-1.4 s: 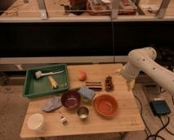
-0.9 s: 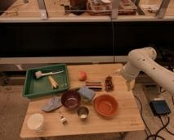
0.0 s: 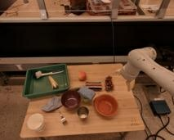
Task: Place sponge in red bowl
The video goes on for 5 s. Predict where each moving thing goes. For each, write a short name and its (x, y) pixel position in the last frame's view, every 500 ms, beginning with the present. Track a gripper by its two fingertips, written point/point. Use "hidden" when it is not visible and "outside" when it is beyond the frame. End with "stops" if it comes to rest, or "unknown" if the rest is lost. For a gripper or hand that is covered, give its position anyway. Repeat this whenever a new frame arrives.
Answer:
robot's right gripper: (127, 89)/(113, 75) (127, 89)/(113, 75) (125, 89)/(110, 77) (119, 87)/(99, 84) (118, 87)/(98, 85) (104, 84)/(86, 89) (98, 83)/(82, 92) (95, 83)/(81, 94) (94, 85)/(80, 95) (92, 87)/(80, 98) (89, 91)/(83, 96)

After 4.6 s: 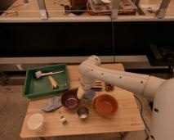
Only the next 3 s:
blue sponge: (87, 93) (88, 94) (92, 88) (104, 93) (107, 98) (107, 101) (107, 104)
robot's right gripper: (92, 88)/(80, 98) (88, 92)/(84, 95) (90, 86)/(85, 90) (104, 91)/(99, 93) (109, 102)/(104, 103) (114, 102)/(100, 103) (113, 99)/(96, 102)

